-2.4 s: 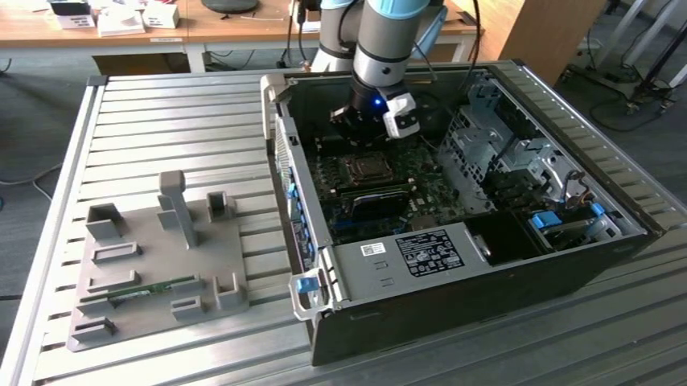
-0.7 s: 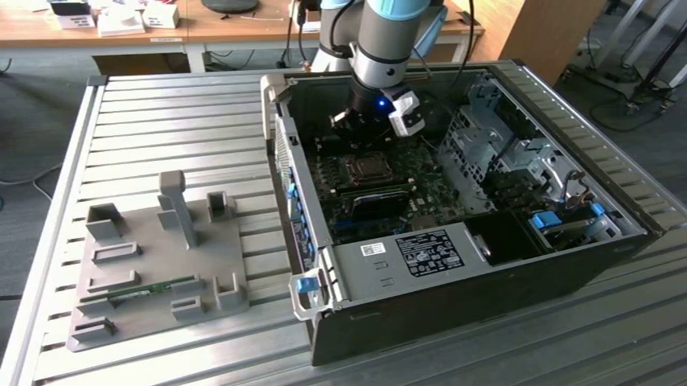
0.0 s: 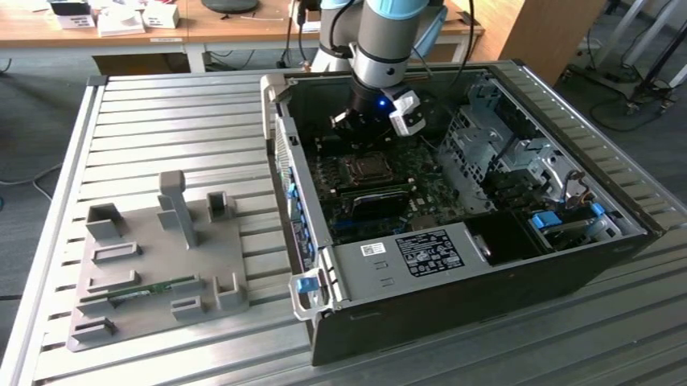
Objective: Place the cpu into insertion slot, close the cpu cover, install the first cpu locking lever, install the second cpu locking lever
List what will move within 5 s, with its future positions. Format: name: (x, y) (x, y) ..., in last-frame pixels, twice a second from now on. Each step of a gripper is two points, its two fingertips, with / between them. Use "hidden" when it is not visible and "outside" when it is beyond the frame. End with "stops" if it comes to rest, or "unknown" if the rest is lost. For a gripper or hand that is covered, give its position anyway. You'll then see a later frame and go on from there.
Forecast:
black robot gripper: (357, 158)/(362, 158) (359, 156)/(363, 156) (362, 155)/(366, 155) (365, 155)/(369, 155) (365, 155)/(370, 155) (366, 156)/(371, 156) (367, 157)/(371, 157) (368, 160)/(372, 160) stops

